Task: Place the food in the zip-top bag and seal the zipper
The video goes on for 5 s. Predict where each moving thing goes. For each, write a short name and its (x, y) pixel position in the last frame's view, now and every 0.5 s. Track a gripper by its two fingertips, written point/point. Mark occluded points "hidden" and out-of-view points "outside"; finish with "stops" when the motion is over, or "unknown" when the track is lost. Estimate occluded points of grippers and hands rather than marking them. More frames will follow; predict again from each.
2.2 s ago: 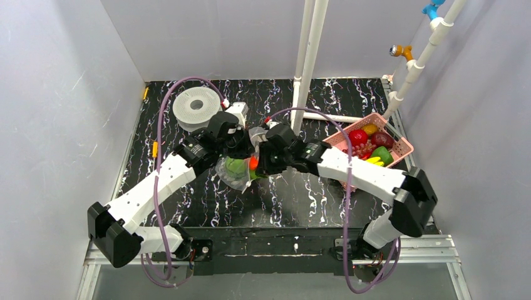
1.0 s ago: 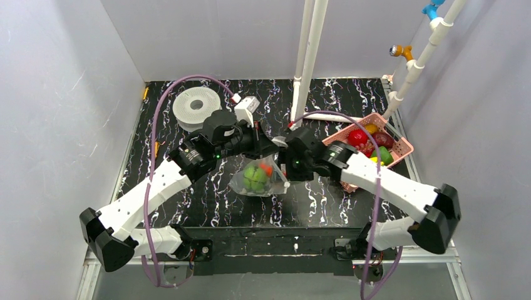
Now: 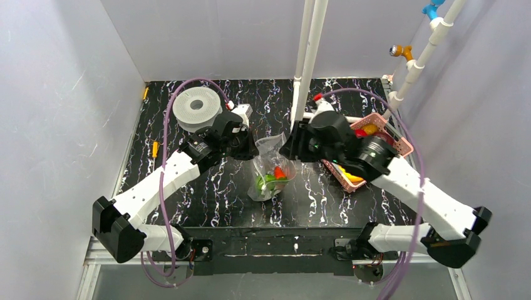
clear zip-top bag: (270, 167) (269, 166) (258, 149) (239, 154) (243, 152) (232, 144) (228, 155) (237, 160) stops
round light green vegetable: (265, 183) (264, 182) (256, 160) (232, 174) (236, 165) (225, 154) (209, 166) (219, 169) stops
orange carrot: (280, 175) (279, 174) (266, 160) (247, 166) (246, 168) (230, 157) (224, 162) (236, 169) stops
robot's left gripper: (259, 151)/(259, 151) (259, 150)/(259, 150) (252, 141)/(252, 141) (236, 137)/(236, 137) (238, 129)/(238, 129) (225, 121)/(225, 121) (240, 144)/(240, 144) (247, 145)/(247, 145) stops
robot's right gripper: (280, 151)/(294, 152) (290, 168)/(297, 167) (263, 143)/(263, 143) (246, 145)/(246, 145) (245, 155)/(249, 154) (235, 153)/(235, 153) (247, 165)/(261, 165) (290, 150)/(312, 152) (345, 157)/(367, 171) (344, 162)/(359, 179) (346, 168)/(354, 179)

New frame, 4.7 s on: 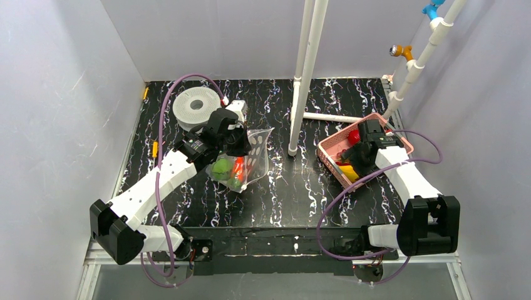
yellow bananas: (358, 169) (358, 168) (353, 164) (353, 164) (355, 161) (330, 148) (287, 158) (274, 152) (263, 151) (256, 163) (254, 167)
robot's right gripper: (345, 163)/(357, 179) (345, 169)/(352, 181) (340, 162)/(348, 178) (341, 163)/(349, 177) (349, 159)/(360, 173) (331, 151)/(345, 157) (282, 172)/(293, 165) (262, 167)/(275, 158) (260, 157)/(276, 150) (257, 160)/(279, 152) (267, 162)/(286, 155)

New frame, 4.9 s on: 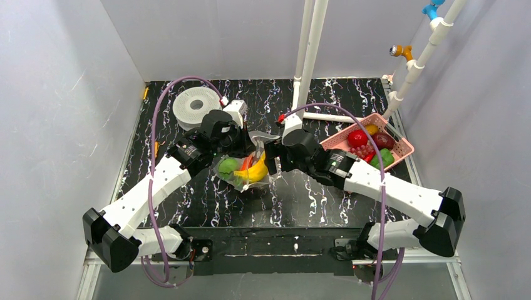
clear zip-top bag: (246, 162) (244, 162) (243, 162) (245, 170) (248, 177) (254, 177) (261, 175) (264, 171) (250, 160) (246, 163) (247, 166)
round light green vegetable: (228, 167) (229, 170) (230, 173) (237, 184) (245, 195) (250, 197) (254, 196) (253, 192) (232, 177) (225, 173) (226, 174)
orange carrot: (245, 168) (245, 169) (246, 170) (249, 176) (252, 182) (257, 183) (262, 183) (263, 179) (247, 168) (241, 172) (241, 173)
yellow bananas: (254, 168) (256, 162) (257, 155) (253, 161) (248, 168) (255, 169) (265, 168) (269, 165) (253, 157) (253, 162) (254, 166)
robot's left gripper: (256, 146)/(256, 146) (256, 146)/(256, 146) (257, 146)/(257, 146) (257, 146)/(257, 146) (257, 147)/(257, 147) (256, 147)/(256, 147) (263, 141)/(263, 141) (255, 149)/(255, 149) (244, 137)/(244, 137) (253, 142)/(253, 142) (258, 149)/(258, 149)
robot's right gripper: (265, 161)/(287, 153) (266, 162)/(268, 161) (258, 149)/(265, 148) (252, 151)/(262, 150) (239, 159)/(253, 155) (241, 162)/(256, 159) (264, 158)/(277, 156) (267, 153)/(269, 153) (297, 134)/(317, 136) (345, 148)/(363, 159) (364, 149)/(382, 162)

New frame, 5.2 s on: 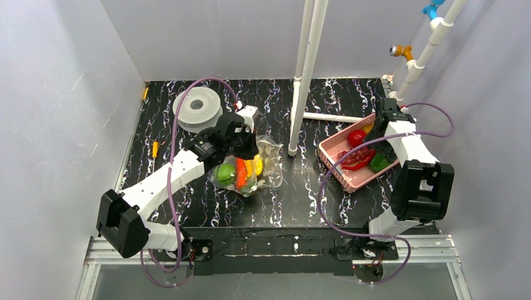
green bell pepper: (379, 162) (379, 162) (378, 162) (377, 153) (350, 151) (297, 168) (269, 168) (265, 159) (261, 157) (261, 162) (260, 166)
robot's right gripper: (372, 149)/(389, 162) (374, 152)/(391, 164) (376, 154)/(389, 162) (376, 144)/(389, 153) (351, 142)/(364, 150) (298, 164)/(309, 164) (267, 165)/(279, 163) (264, 152)/(278, 155) (256, 151)/(270, 154) (251, 150)/(270, 154) (258, 151)/(273, 153)

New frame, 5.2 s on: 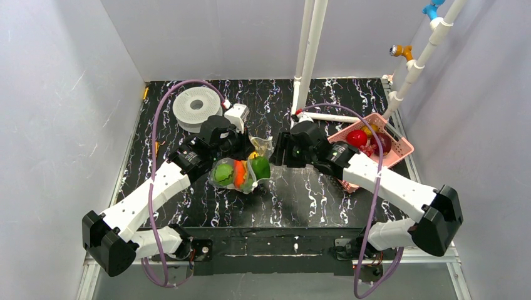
clear zip-top bag: (243, 167) (243, 166) (247, 163) (254, 162) (245, 166) (244, 169) (244, 170) stops
round light green vegetable: (223, 174) (224, 174) (234, 175) (245, 186) (231, 189) stops
orange carrot: (239, 174) (239, 175) (248, 178) (263, 179) (249, 184) (248, 187) (247, 189) stops
yellow bananas: (251, 165) (251, 163) (257, 154) (265, 162) (249, 164) (249, 168) stops
green bell pepper: (260, 168) (258, 168) (252, 164) (248, 163) (239, 168) (239, 169) stops
robot's left gripper: (255, 146)/(255, 146) (254, 148)/(254, 148) (252, 148)/(252, 148) (238, 147)/(238, 147) (237, 152)/(237, 152) (239, 153)/(239, 153) stops
robot's right gripper: (270, 159)/(284, 161) (274, 171)/(284, 171) (258, 155)/(258, 155) (262, 150)/(262, 150) (263, 156)/(268, 155) (285, 140)/(295, 139) (339, 133)/(356, 142) (349, 134)/(366, 144) (348, 133)/(369, 139) (349, 135)/(370, 138) (349, 133)/(365, 136)

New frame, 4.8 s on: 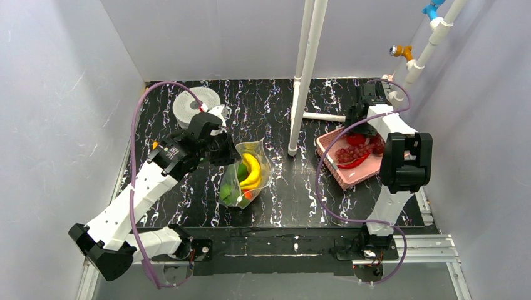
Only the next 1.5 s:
bright red round fruit: (356, 137) (355, 134) (318, 151) (280, 157)
robot's right gripper: (349, 134)/(366, 136) (348, 130)/(365, 134) (315, 152)/(331, 153) (275, 160)/(286, 152)

